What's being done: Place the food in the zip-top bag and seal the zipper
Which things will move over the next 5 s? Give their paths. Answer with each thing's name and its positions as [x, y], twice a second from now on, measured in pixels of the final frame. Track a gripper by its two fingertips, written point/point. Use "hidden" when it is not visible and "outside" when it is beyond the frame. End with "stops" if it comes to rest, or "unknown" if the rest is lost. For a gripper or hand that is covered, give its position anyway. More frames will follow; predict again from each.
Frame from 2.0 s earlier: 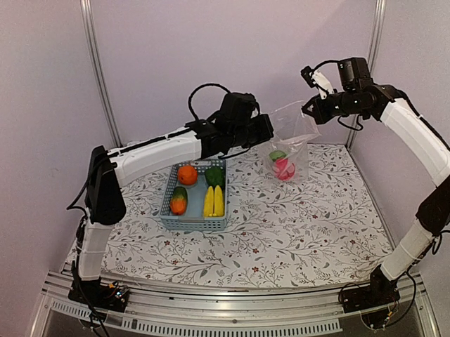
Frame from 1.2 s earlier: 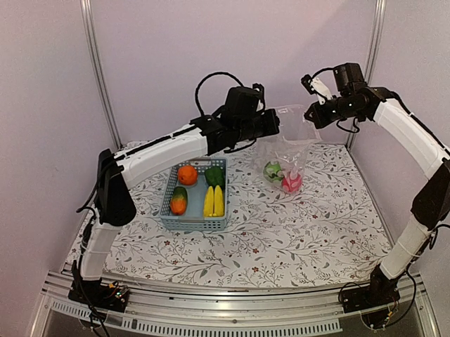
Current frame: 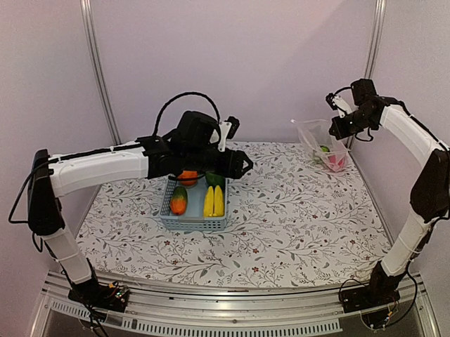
clear zip-top bag: [324, 145] [308, 153] [295, 164] [286, 177] [287, 177] [288, 175] [289, 173] [290, 172] [291, 172] [291, 171] [293, 168]
green bell pepper: [215, 177] [215, 177] [215, 177] [215, 177] [215, 177] [215, 177] [215, 177] [216, 177] [213, 178] [206, 175] [203, 158]
small green striped melon: [322, 153] [309, 161] [300, 168] [298, 173] [297, 173] [296, 170] [294, 169] stops
red round fruit: [336, 162] [325, 170] [317, 176] [314, 178] stops
robot's left gripper: [234, 162]/[251, 165] [188, 167]/[206, 171] [176, 172]/[194, 176] [180, 180]/[198, 183] [191, 186]/[209, 188] [193, 171]/[211, 170] [197, 170]/[215, 168] [203, 174]/[221, 170] [208, 174]/[223, 170] [195, 172]/[210, 169] [191, 156]/[206, 152]
robot's right gripper: [330, 132]/[330, 132] [314, 155]/[314, 155] [295, 154]/[295, 154] [287, 176]/[287, 176] [287, 175]/[287, 175] [289, 172]/[289, 172] [291, 170]/[291, 170] [292, 169]/[292, 169] stops

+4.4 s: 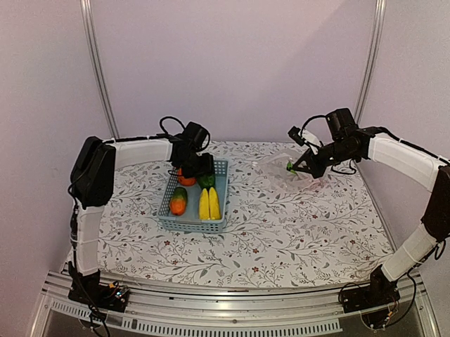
clear zip-top bag: [291, 171] [292, 169] [293, 171] [294, 177] [295, 184] [296, 184] [297, 183] [299, 184] [299, 182] [298, 174] [307, 153]
green bell pepper: [206, 178] [204, 162] [221, 156] [256, 157] [286, 161] [288, 160] [294, 192] [294, 194] [297, 195] [298, 196] [311, 174]
small green striped melon: [295, 167] [294, 167] [292, 170] [289, 177] [284, 186] [284, 187] [287, 189] hidden hidden [284, 196] [298, 174]
red round fruit: [314, 176] [312, 178] [308, 179] [303, 184] [301, 193] [300, 196] [311, 199] [311, 199] [311, 199] [308, 203] [318, 180]
robot's left gripper: [197, 174]/[213, 171] [191, 161]/[206, 157] [211, 148]/[226, 150] [250, 140]/[264, 155] [281, 149]/[294, 168] [280, 144]/[298, 167] [272, 140]/[290, 163] [293, 162]/[299, 186] [291, 185]/[292, 191] [302, 154]/[302, 154] [307, 139]/[310, 145]
robot's right gripper: [294, 168]/[294, 168] [295, 168]/[295, 168] [297, 161]/[297, 161] [300, 166]/[300, 166] [300, 162]/[300, 162] [303, 157]/[303, 157] [301, 159]/[301, 159] [301, 161]/[301, 161] [305, 160]/[305, 160] [322, 133]/[322, 133] [329, 118]/[329, 118]

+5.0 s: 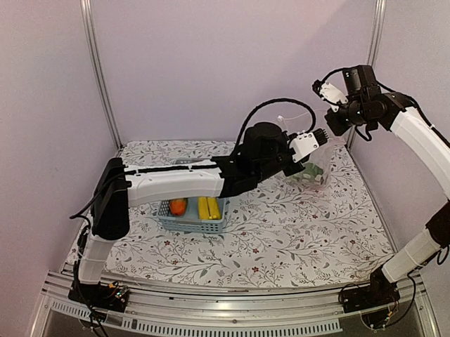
clear zip-top bag: [308, 152] [302, 175] [300, 174] [300, 176] [300, 177] [300, 177] [300, 178] [300, 177] [300, 176] [299, 180] [302, 184]
green bell pepper: [311, 173] [303, 184] [302, 185] [302, 186] [302, 187] [302, 187] [302, 187] [302, 187] [302, 186] [300, 191] [300, 196]
green and orange mango: [178, 201] hidden [178, 201] [178, 201] [178, 201] [179, 200] [181, 197] [184, 188] [192, 168] [245, 165] [297, 176]
small green striped melon: [299, 172] [295, 173] [293, 175] [293, 175] [292, 176] [292, 176] [292, 177] [292, 177] [292, 176] [290, 180] hidden
red round fruit: [319, 178] [309, 178] [309, 180] [309, 180] [309, 180] [309, 180] [309, 180] [309, 180] [309, 180] [308, 186] [309, 192]
robot's left gripper: [305, 140]/[310, 148] [276, 164]/[289, 185] [217, 171]/[237, 183] [167, 185]/[185, 187] [168, 200]/[185, 202] [173, 199]/[191, 202] [174, 196]/[191, 199] [176, 193]/[189, 195] [184, 169]/[198, 170] [241, 163]/[253, 173] [292, 173]/[302, 190]
robot's right gripper: [328, 119]/[328, 119] [315, 155]/[315, 155] [312, 157]/[312, 157] [312, 160]/[312, 160] [313, 161]/[313, 161] [313, 161]/[313, 161] [312, 163]/[312, 163] [312, 163]/[312, 163] [313, 160]/[313, 160] [311, 164]/[311, 164] [308, 167]/[308, 167]

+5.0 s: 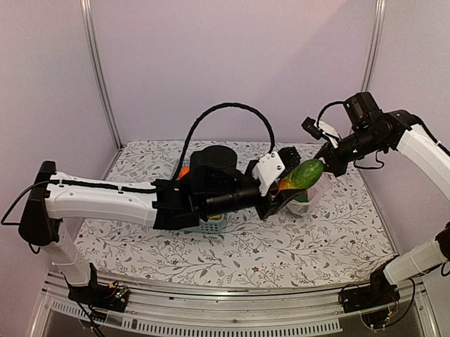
clear zip-top bag: [302, 185] [301, 190] [301, 192] [302, 193] [303, 194] [301, 194] [296, 189] [299, 178] [301, 173] [298, 179] [298, 185]
green bell pepper: [300, 197] hidden hidden hidden [297, 206] hidden [288, 208] [297, 200] hidden hidden [295, 199]
green and orange mango: [301, 177] [314, 180] [311, 184] hidden hidden hidden [271, 198] [278, 195] hidden hidden [274, 201]
small green striped melon: hidden hidden hidden hidden [288, 194] hidden hidden hidden hidden hidden [287, 184]
red round fruit: [309, 192] hidden hidden [309, 199] [307, 200] hidden [306, 214] [314, 204] hidden hidden [302, 187]
robot's left gripper: [294, 173]/[303, 190] [308, 172]/[315, 191] [302, 178]/[307, 197] [298, 168]/[305, 194] [300, 169]/[306, 193] [304, 207]/[305, 219] [307, 171]/[307, 171] [301, 186]/[301, 186] [302, 153]/[302, 153] [296, 185]/[301, 203] [237, 159]/[259, 180]
robot's right gripper: [308, 168]/[308, 168] [309, 167]/[309, 167] [309, 166]/[309, 166] [310, 165]/[310, 165] [311, 165]/[311, 165] [313, 169]/[313, 169] [313, 145]/[313, 145] [315, 158]/[315, 158] [321, 122]/[321, 122] [311, 156]/[311, 156] [312, 162]/[312, 162]

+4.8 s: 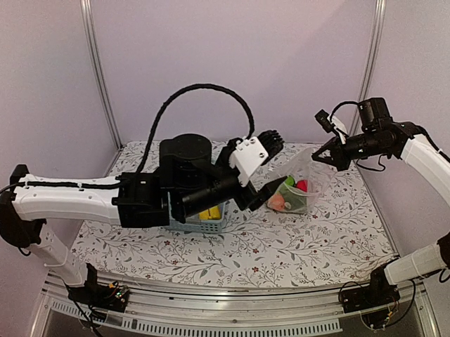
clear zip-top bag: [299, 184] [297, 188] [295, 193] [294, 195] [294, 196] [294, 196] [294, 197] [295, 196] [297, 186] [301, 176] [317, 140]
green bell pepper: [295, 199] [295, 200] [293, 201] [293, 201] [292, 201] [292, 201] [293, 202] [293, 202] [294, 201] [298, 197] [319, 161]
green and orange mango: [275, 200] [273, 201] [273, 203] [273, 204] [273, 205] [274, 205] [274, 205] [273, 205] [273, 200] [276, 198] [298, 165]
yellow banana pair: [208, 204] [208, 204] [208, 204] [208, 204] [208, 204] [208, 204] [205, 195] [202, 182] [205, 176] [213, 168] [216, 165]
small green striped melon: [287, 183] [287, 186] [285, 187] [283, 187] [282, 187] [282, 187] [282, 187] [283, 187] [285, 187] [287, 185] [304, 153]
red round fruit: [302, 187] [302, 188] [301, 189] [300, 190] [300, 190] [300, 190] [300, 190] [301, 191] [303, 188] [304, 187] [322, 153]
robot's left gripper: [266, 151]/[286, 179] [196, 176]/[218, 186] [185, 189]/[201, 189] [189, 197]/[200, 197] [196, 193]/[206, 194] [200, 196]/[207, 197] [199, 187]/[203, 188] [194, 165]/[197, 165] [197, 156]/[200, 157] [203, 144]/[206, 146] [205, 141]/[209, 143]
robot's right gripper: [313, 157]/[313, 157] [311, 168]/[311, 168] [308, 175]/[308, 175] [307, 179]/[307, 179] [307, 181]/[307, 181] [307, 181]/[307, 181] [306, 181]/[306, 181] [307, 181]/[307, 181] [312, 158]/[312, 158] [314, 147]/[314, 147] [328, 97]/[328, 97]

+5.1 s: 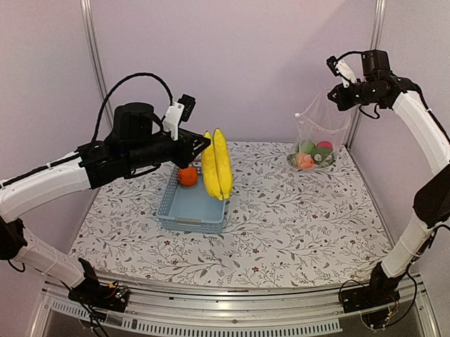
clear zip-top bag: [319, 135] [307, 165] [302, 180] [299, 189] stops
green bell pepper: [321, 156] [309, 183] [302, 198] [298, 206] [296, 210] stops
green and orange mango: [301, 161] [293, 181] [286, 194] [283, 203] [279, 208] [278, 212] stops
yellow banana pair: [217, 165] [225, 164] [252, 165] [281, 160] [295, 155] [293, 187] [287, 196] [285, 196] [285, 199] stops
small green striped melon: [306, 148] [306, 170] [301, 183] [298, 191] [297, 199] hidden [299, 201] stops
red round fruit: [324, 148] [325, 179] [322, 195] [318, 203] [317, 215] stops
robot's left gripper: [206, 141]/[210, 143] [212, 143]/[215, 145] [237, 137]/[241, 140] [275, 135]/[279, 140] [289, 134]/[292, 139] [292, 164]/[297, 171] [282, 150]/[302, 173] [290, 135]/[304, 161] [286, 184]/[291, 210] [294, 185]/[296, 203] [297, 179]/[297, 179]
robot's right gripper: [328, 98]/[328, 98] [313, 156]/[313, 156] [309, 161]/[309, 161] [309, 167]/[309, 167] [310, 165]/[310, 165] [311, 162]/[311, 162] [311, 161]/[311, 161] [311, 157]/[311, 157] [309, 163]/[309, 163] [309, 165]/[309, 165] [312, 152]/[312, 152]

